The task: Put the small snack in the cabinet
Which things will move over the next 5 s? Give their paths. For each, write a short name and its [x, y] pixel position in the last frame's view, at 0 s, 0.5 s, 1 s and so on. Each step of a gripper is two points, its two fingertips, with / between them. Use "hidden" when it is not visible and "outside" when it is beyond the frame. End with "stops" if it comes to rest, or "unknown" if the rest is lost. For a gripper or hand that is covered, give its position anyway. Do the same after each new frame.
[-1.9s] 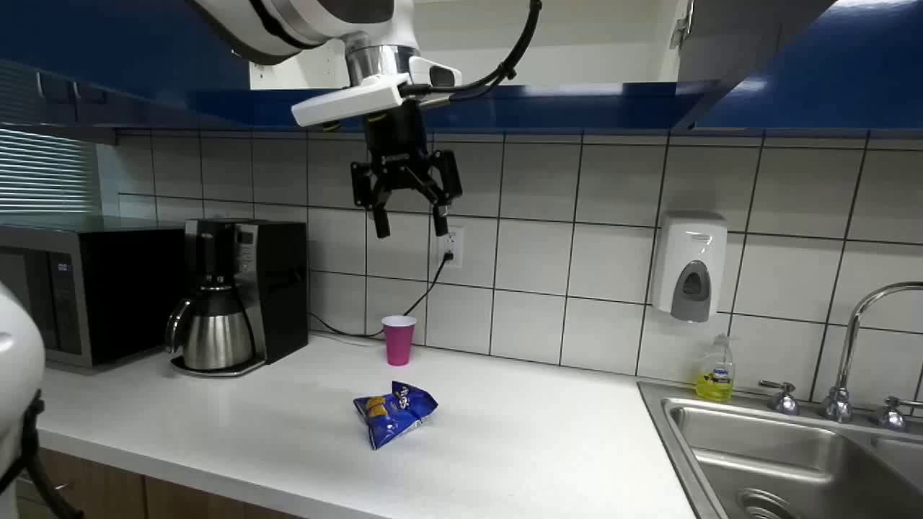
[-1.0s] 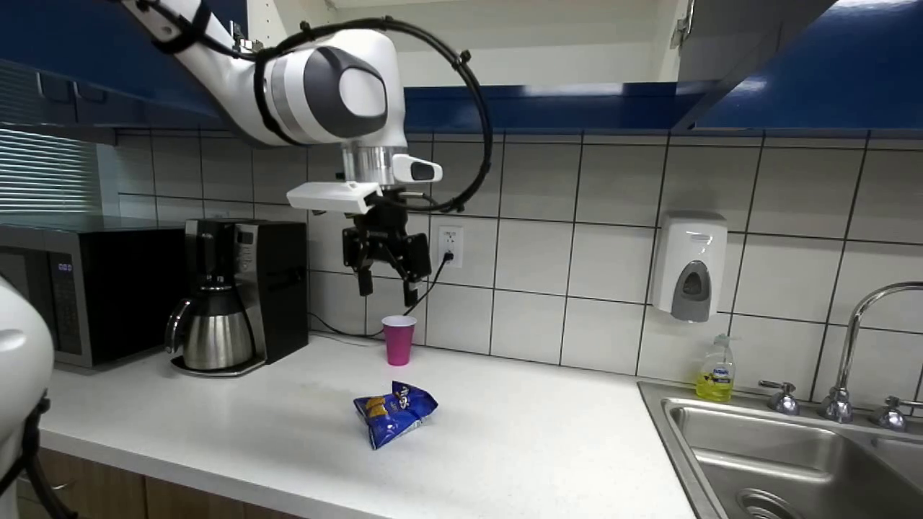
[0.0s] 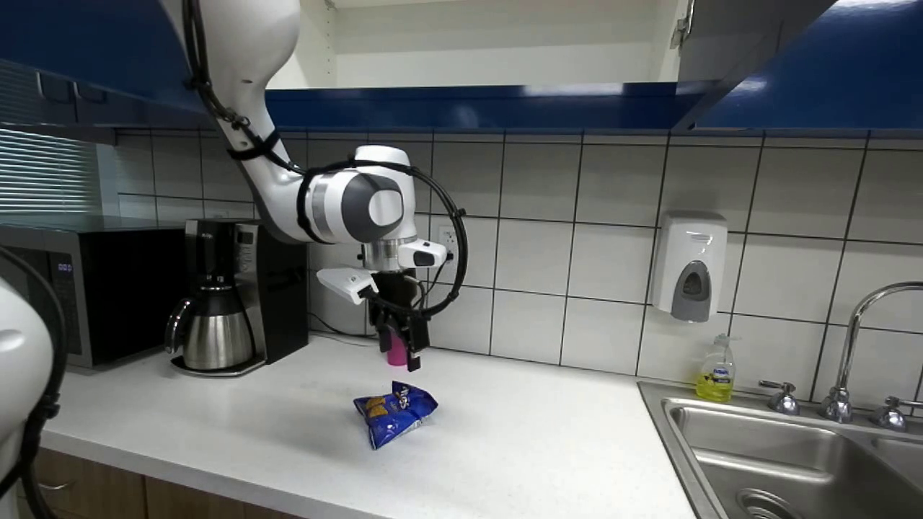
blue snack bag: [394, 414] [394, 414] [394, 414] [394, 414] [394, 414] [394, 414] [395, 412] [396, 410] [396, 399] [394, 383] [392, 367]
gripper: [415, 368]/[386, 352] [424, 385]/[396, 368] [416, 398]/[389, 381] [409, 401]/[383, 385] [411, 405]/[384, 390] [411, 408]/[388, 394] [404, 407]/[396, 402] [402, 401]/[402, 400] [405, 395]/[405, 395] [409, 382]/[409, 382] [400, 357]/[400, 357]

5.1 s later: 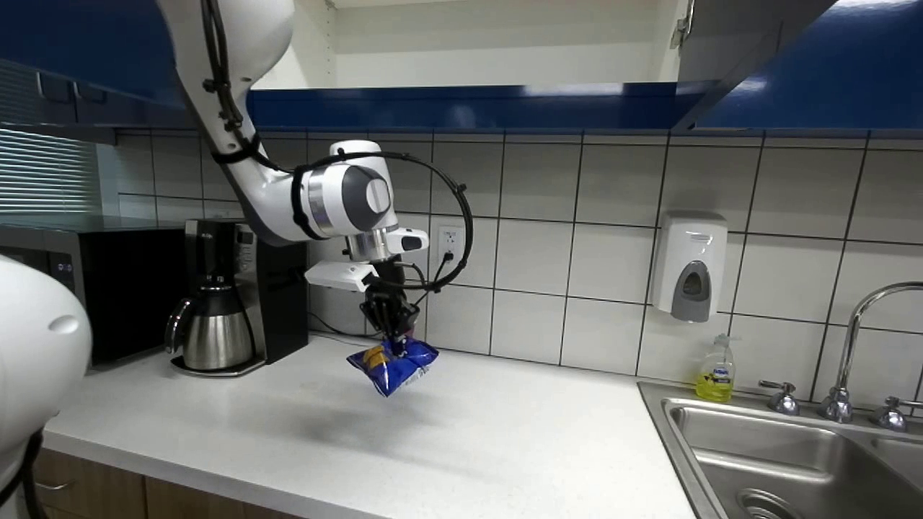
blue snack bag: [392, 365] [385, 308] [377, 251] [373, 184] [376, 101] [382, 44] [396, 34] [411, 46] [426, 60] [432, 75] [433, 76]
gripper: [398, 353]/[398, 353] [385, 310]/[384, 310] [378, 258]/[378, 258] [378, 173]/[378, 173] [381, 86]/[381, 86] [385, 27]/[385, 27] [400, 21]/[399, 21] [420, 37]/[419, 38] [431, 52]/[431, 52] [441, 54]/[428, 57] [450, 43]/[418, 51]

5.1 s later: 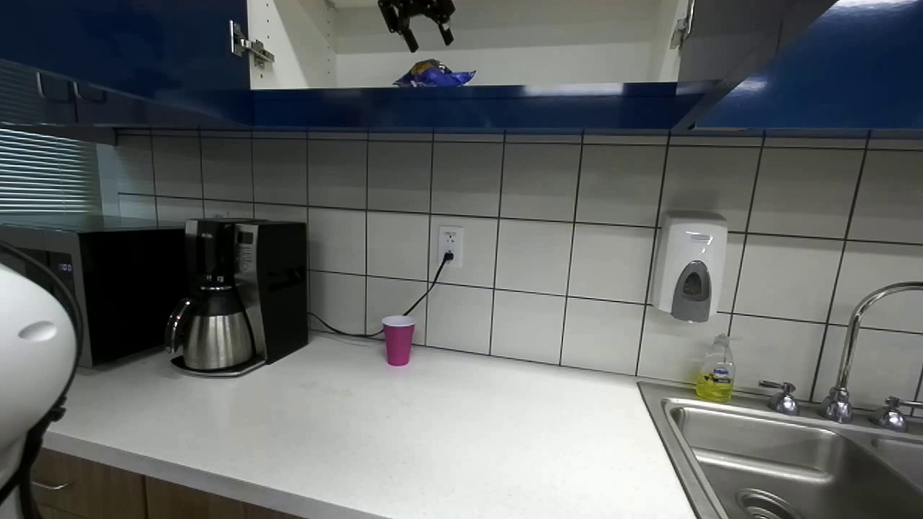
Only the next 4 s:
gripper: [450, 41]/[417, 50] [449, 18]/[414, 28] outside [415, 7]/[374, 15] [400, 80]/[353, 81] [401, 157]/[348, 159] [391, 209]/[335, 211] [384, 239]/[326, 242] [384, 240]/[326, 243]

